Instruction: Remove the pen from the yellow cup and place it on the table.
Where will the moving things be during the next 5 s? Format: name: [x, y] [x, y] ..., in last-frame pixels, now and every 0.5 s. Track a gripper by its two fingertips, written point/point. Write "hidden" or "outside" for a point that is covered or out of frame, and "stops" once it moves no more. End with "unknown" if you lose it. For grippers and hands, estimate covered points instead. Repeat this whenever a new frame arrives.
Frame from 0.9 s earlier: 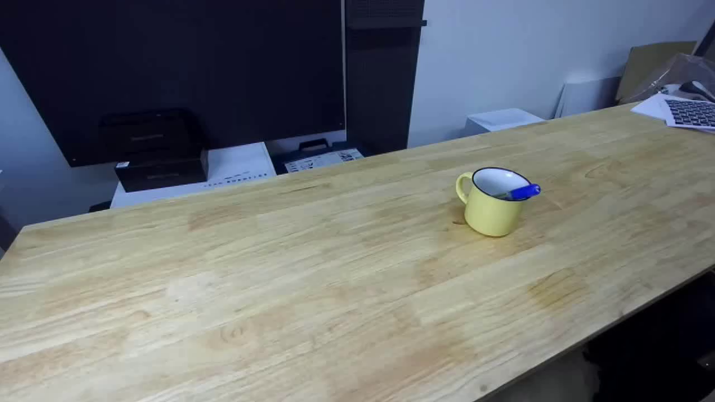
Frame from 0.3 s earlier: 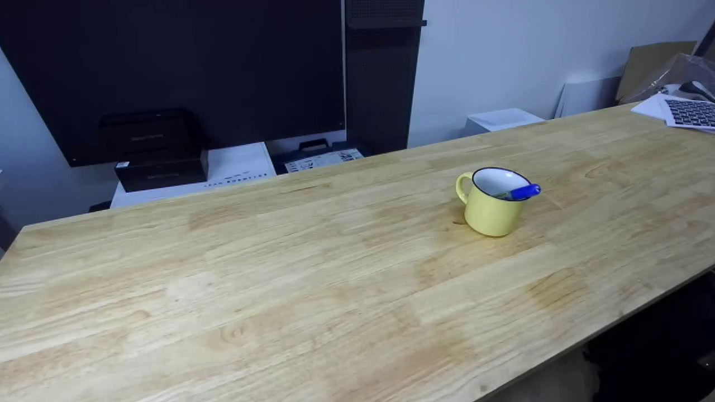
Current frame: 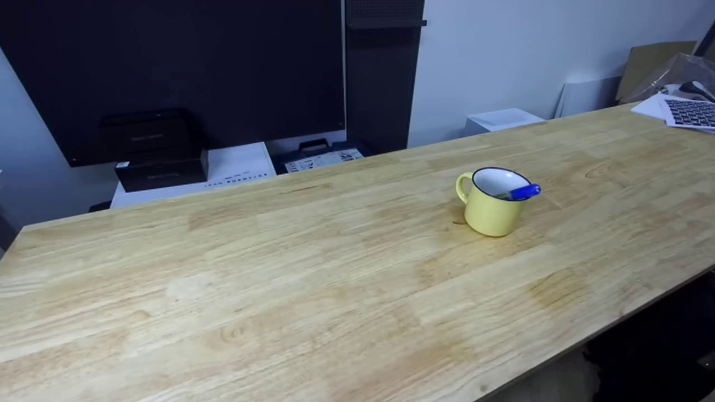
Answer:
gripper: outside outside [675, 35]/[657, 51] [603, 86]/[585, 108] [583, 90]/[555, 112] [551, 136]/[518, 157] [533, 183]/[498, 205] [517, 190]/[492, 206] [509, 187]/[500, 193] [520, 182]/[511, 187] [518, 187]/[509, 192]

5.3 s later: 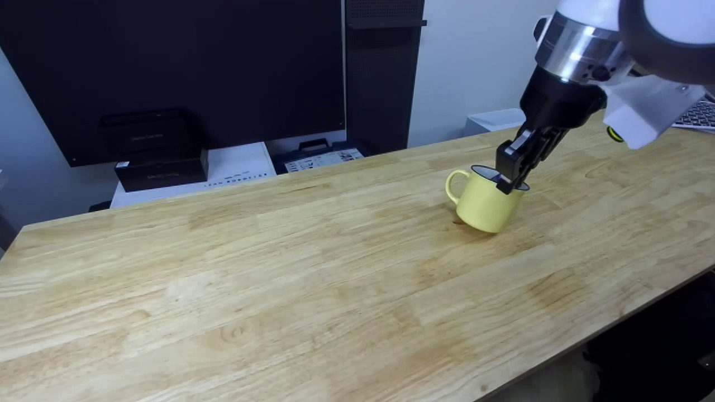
grey pen with blue cap: [495, 190] [486, 181] [479, 180] [490, 129] [515, 44] [594, 5] [608, 85] [564, 131] [530, 173] [498, 198] [494, 203]
yellow cup: [487, 199] [488, 207] [473, 207] stops
gripper: [512, 184]/[504, 189] [495, 175]/[488, 181] [489, 177]/[481, 183] [497, 131]/[491, 137] [532, 29]/[523, 35] outside [619, 70]/[608, 76] [574, 120]/[565, 125] [538, 168]/[530, 171] [512, 194]/[505, 197] [511, 182]/[497, 187]

